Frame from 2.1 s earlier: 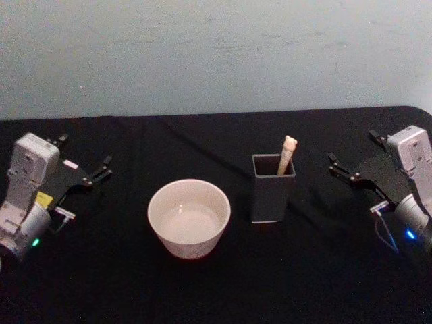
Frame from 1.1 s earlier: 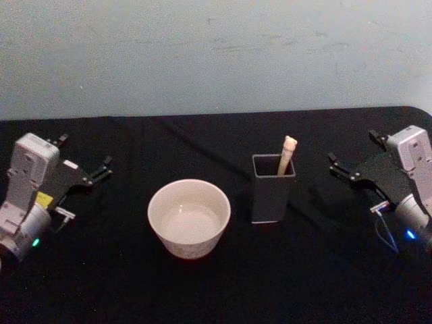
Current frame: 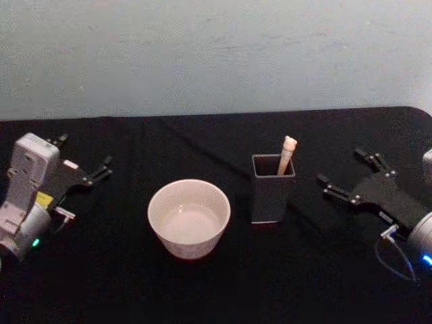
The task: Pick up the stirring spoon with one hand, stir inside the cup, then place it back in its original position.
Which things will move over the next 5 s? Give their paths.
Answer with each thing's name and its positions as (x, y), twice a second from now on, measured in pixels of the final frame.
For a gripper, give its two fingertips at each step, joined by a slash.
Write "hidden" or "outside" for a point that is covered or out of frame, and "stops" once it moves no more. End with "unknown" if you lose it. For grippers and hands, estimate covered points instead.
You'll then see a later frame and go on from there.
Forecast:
metal spoon with cream handle: (278, 178) (278, 178) (278, 178) (278, 178) (278, 178) (278, 178) (279, 178) (280, 177) (280, 177) (280, 156) (280, 130)
robot's right gripper: (321, 179)/(357, 154) (293, 167)/(326, 144) (281, 153)/(313, 134) (277, 154)/(307, 136) (276, 153)/(307, 135) (278, 153)/(305, 136) (285, 148)/(298, 140) (289, 147)/(296, 143) (289, 147)/(296, 143) (292, 136)/(299, 132) (299, 99)/(306, 95)

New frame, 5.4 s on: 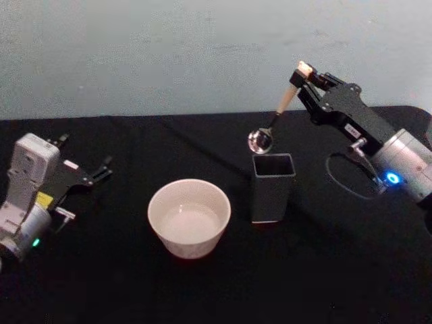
metal spoon with cream handle: (279, 109) (238, 138) (212, 165) (196, 189) (184, 205) (195, 187) (207, 189) (200, 205) (185, 203) (187, 186) (207, 185)
robot's right gripper: (297, 75)/(305, 71) (247, 97)/(254, 92) (214, 144)/(220, 137) (193, 177)/(199, 169) (177, 179)/(182, 171) (187, 154)/(193, 148) (207, 158)/(213, 151) (197, 181)/(202, 173) (174, 180)/(179, 172) (182, 153)/(188, 147) (207, 155)/(213, 148)

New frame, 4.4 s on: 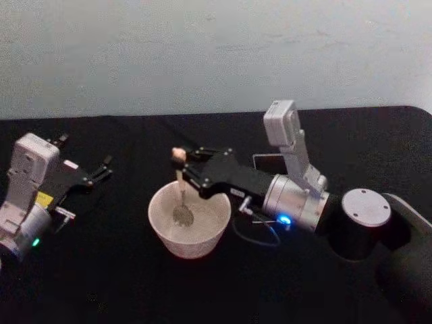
metal spoon with cream handle: (182, 188) (209, 179) (198, 209) (180, 202) (184, 185) (201, 184) (191, 204) (176, 203) (188, 187) (195, 179) (200, 175)
robot's right gripper: (177, 159)/(183, 152) (205, 151)/(211, 144) (196, 183)/(201, 175) (173, 174)/(178, 166) (178, 155)/(184, 148) (200, 153)/(206, 146) (187, 180)/(192, 172) (168, 174)/(174, 167) (181, 151)/(187, 145) (197, 158)/(203, 151) (193, 163)/(199, 156)

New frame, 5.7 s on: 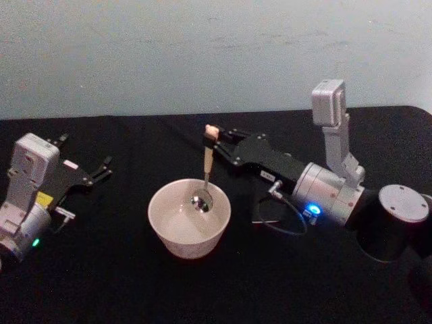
metal spoon with cream handle: (207, 170) (225, 136) (259, 114) (285, 121) (277, 149) (271, 168) (270, 177) (271, 178) (272, 178) (274, 180) (275, 181)
robot's right gripper: (209, 136)/(216, 131) (231, 98)/(238, 94) (272, 77)/(279, 73) (301, 85)/(308, 81) (285, 116)/(292, 112) (276, 142)/(283, 138) (278, 146)/(284, 142) (279, 146)/(286, 142) (278, 146)/(286, 142) (270, 149)/(291, 138) (266, 152)/(296, 136)

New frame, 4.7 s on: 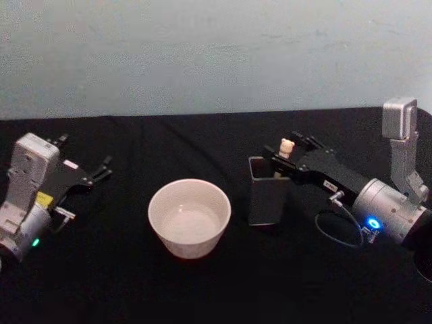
robot's right gripper: (267, 151)/(294, 137) (270, 139)/(302, 123) (308, 118)/(350, 106) (311, 164)/(350, 154) stops

